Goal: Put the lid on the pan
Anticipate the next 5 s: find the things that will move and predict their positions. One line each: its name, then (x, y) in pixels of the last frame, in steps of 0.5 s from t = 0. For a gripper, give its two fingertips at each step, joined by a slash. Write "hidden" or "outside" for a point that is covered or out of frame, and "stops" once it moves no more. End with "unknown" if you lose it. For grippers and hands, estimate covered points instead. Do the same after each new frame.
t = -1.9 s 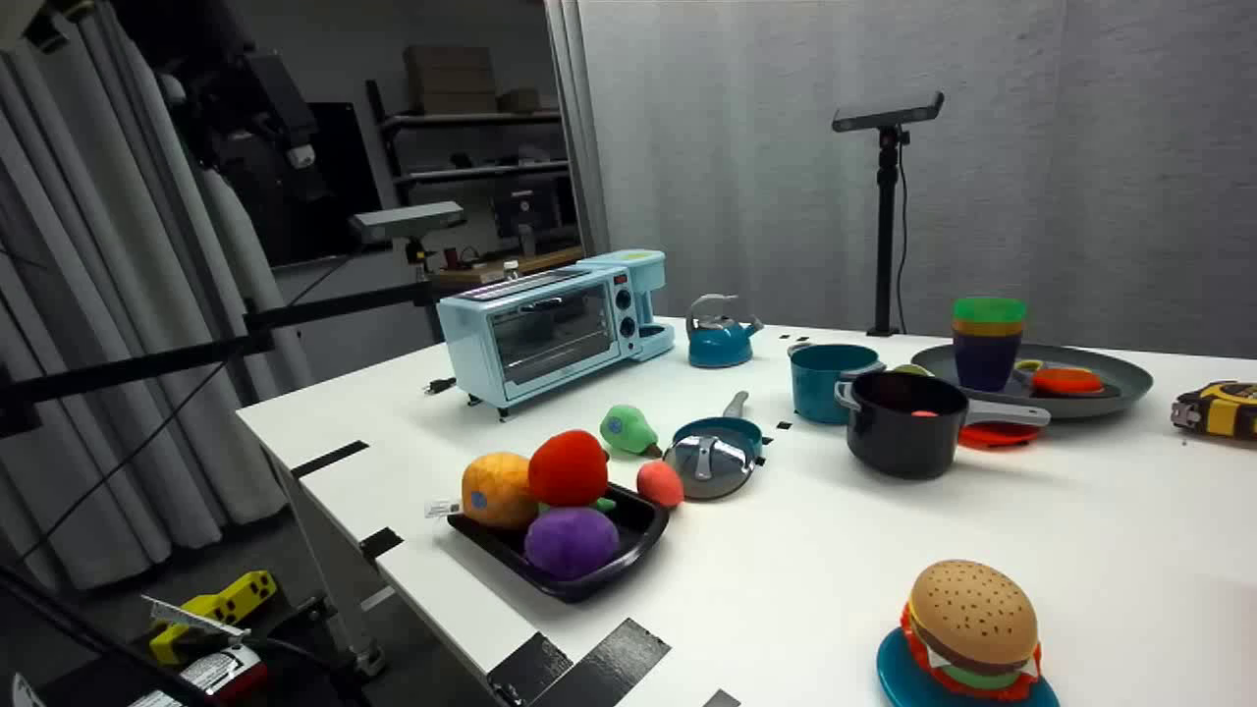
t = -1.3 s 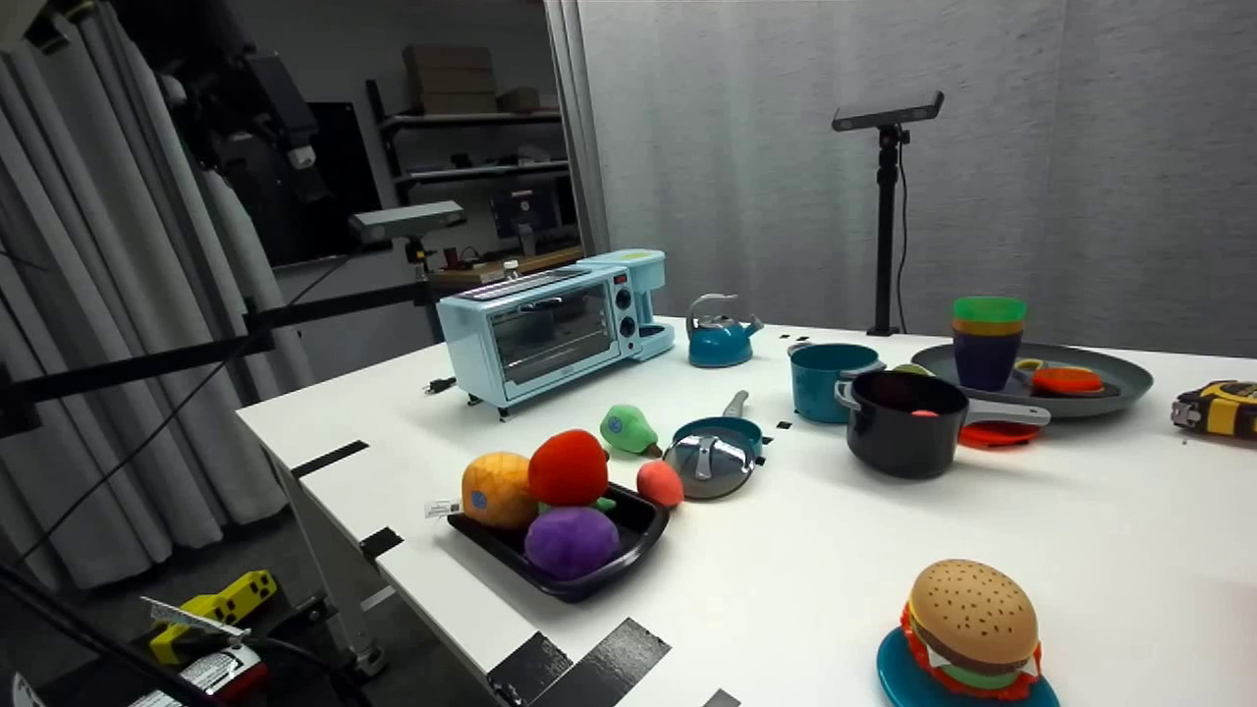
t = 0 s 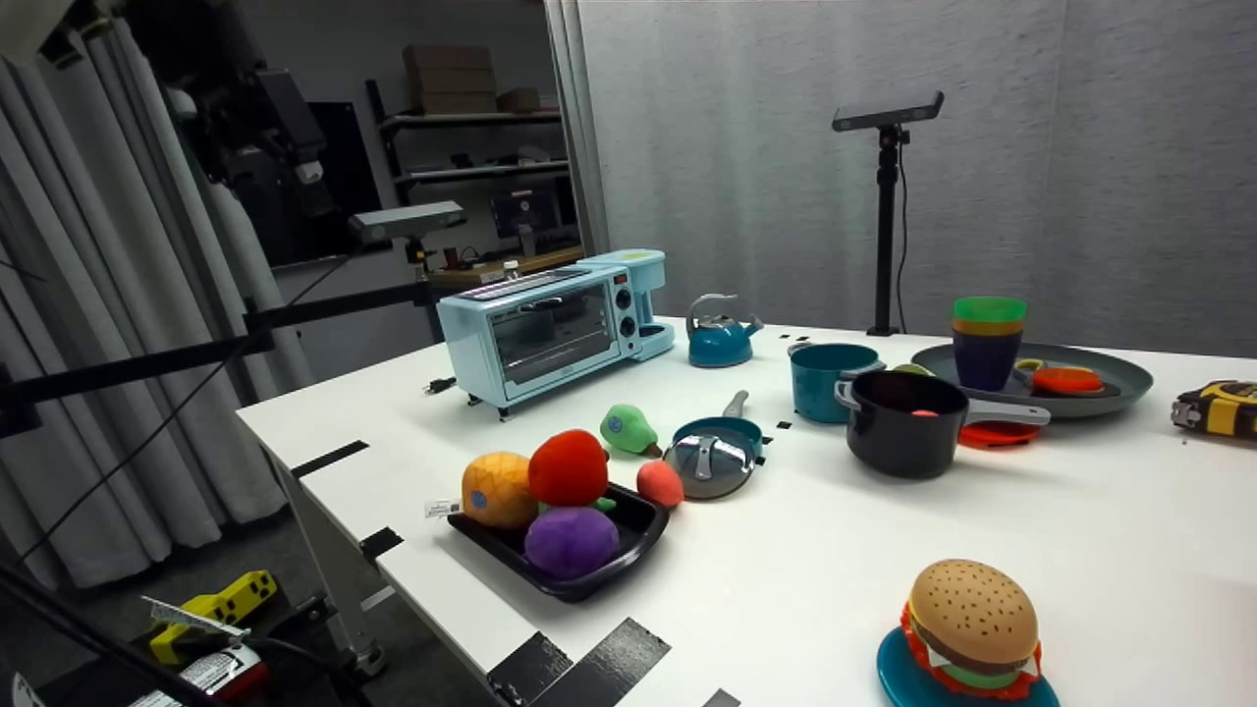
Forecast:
gripper: (322, 207)/(272, 221) (370, 252)/(322, 266) (434, 281)/(389, 294) (437, 285)/(392, 297) (511, 300)/(462, 312) (594, 345)/(535, 341) (610, 348)/(547, 341) (624, 356)/(559, 350) (679, 389)/(607, 383) stops

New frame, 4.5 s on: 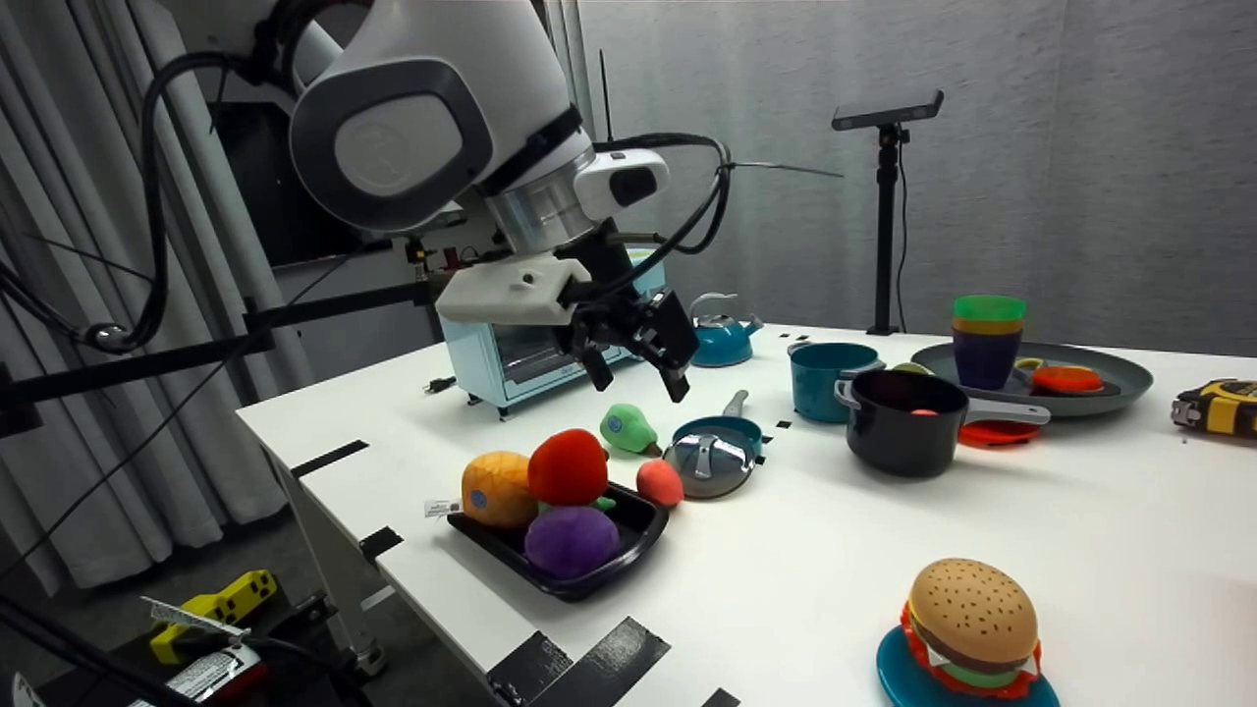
glass lid with metal handle: (707, 465) (707, 465) (707, 465) (707, 465) (707, 465) (707, 465) (707, 465) (705, 464) (710, 461) (715, 455) (712, 423)
gripper: (679, 396)/(609, 387) (679, 397)/(609, 388) (698, 418)/(630, 409) (719, 410)/(655, 403) (748, 429)/(682, 423) (748, 456)/(680, 449) (746, 455)/(679, 449) (742, 449)/(676, 443) (729, 451)/(693, 448) (720, 451)/(708, 450) (725, 437)/(713, 435)

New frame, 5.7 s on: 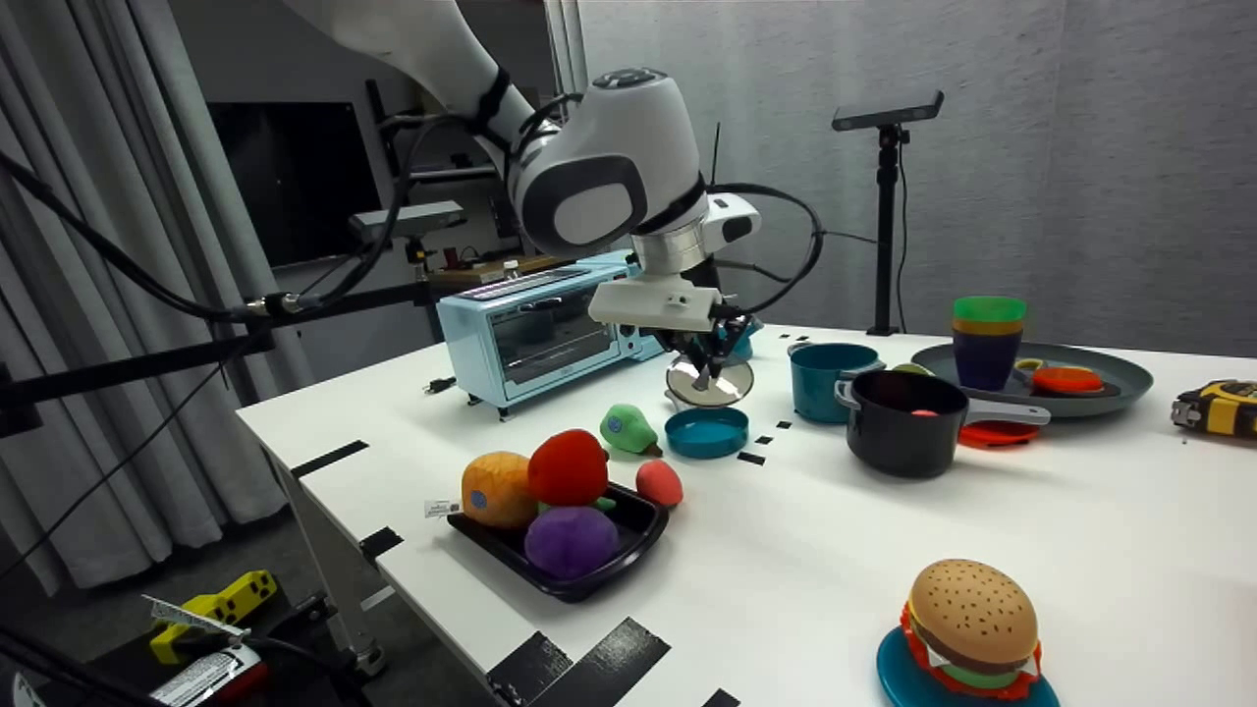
glass lid with metal handle: (709, 379) (702, 377) (708, 385) (706, 385) (697, 392) (692, 407) (698, 408) (710, 405) stops
gripper: (715, 374)/(704, 372) (705, 370)/(694, 369) (717, 381)/(705, 381) (714, 380)/(703, 381) (702, 385)/(691, 387) (697, 401)/(685, 403) (701, 402)/(690, 405) (713, 398)/(703, 402) stops

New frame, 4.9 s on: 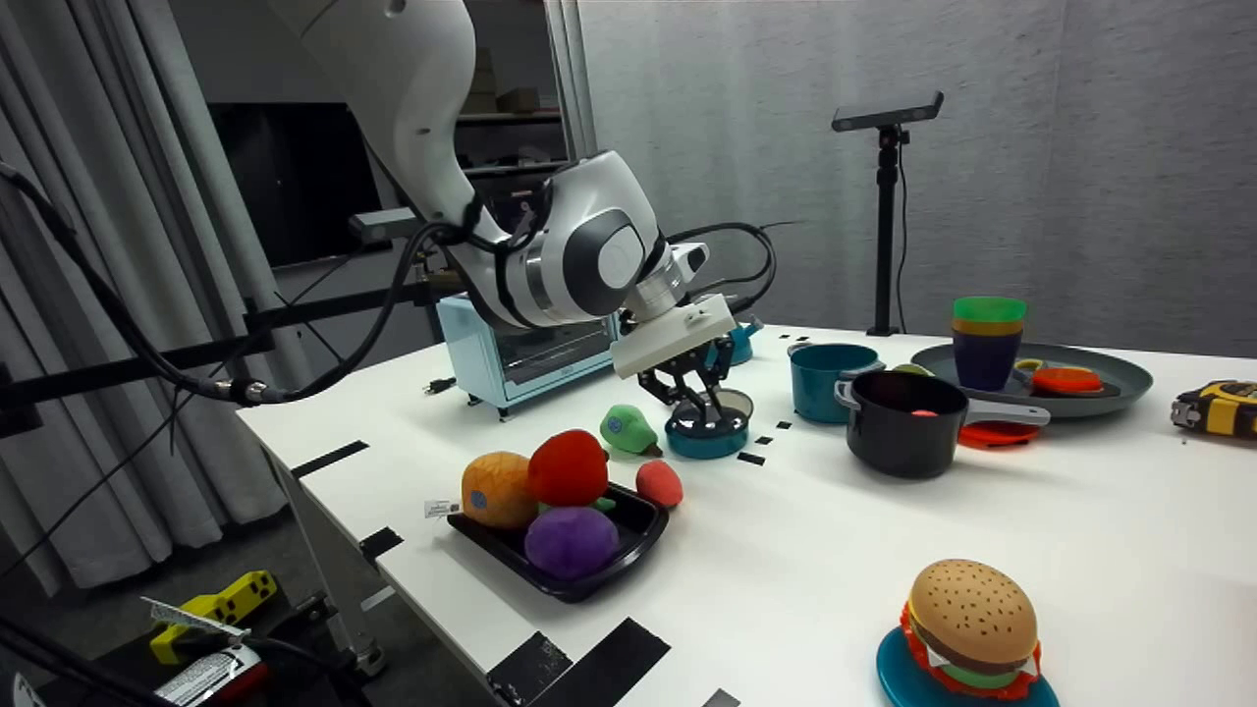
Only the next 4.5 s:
gripper: (714, 404)/(704, 409) (712, 406)/(701, 410) (709, 411)/(699, 416) (714, 411)/(690, 420) (724, 394)/(669, 416) (724, 360)/(666, 384) (724, 331)/(665, 348) (722, 313)/(664, 320) (709, 303)/(653, 306) (699, 301)/(644, 302)

